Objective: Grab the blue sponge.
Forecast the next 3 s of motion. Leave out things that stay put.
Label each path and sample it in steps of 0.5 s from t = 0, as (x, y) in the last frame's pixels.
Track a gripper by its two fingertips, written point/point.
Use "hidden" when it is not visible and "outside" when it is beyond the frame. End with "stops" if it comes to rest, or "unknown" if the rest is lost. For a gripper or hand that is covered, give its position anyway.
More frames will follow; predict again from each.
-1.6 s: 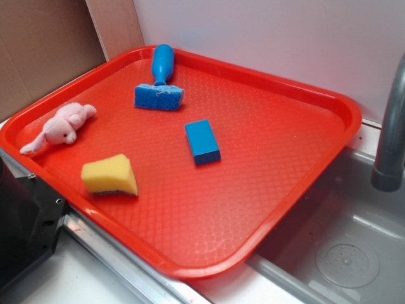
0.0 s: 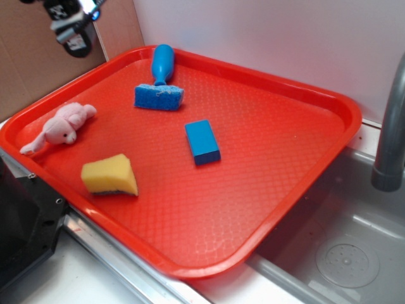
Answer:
blue sponge: (159, 98) (159, 98) (159, 98) (161, 99) (160, 101) (150, 93) (136, 68)
robot's right gripper: (94, 22)/(92, 48) (134, 48)/(119, 73) (157, 80)/(138, 104) (176, 98)/(156, 122) (174, 103)/(159, 121) (165, 87)/(158, 106) (127, 53)/(138, 68)

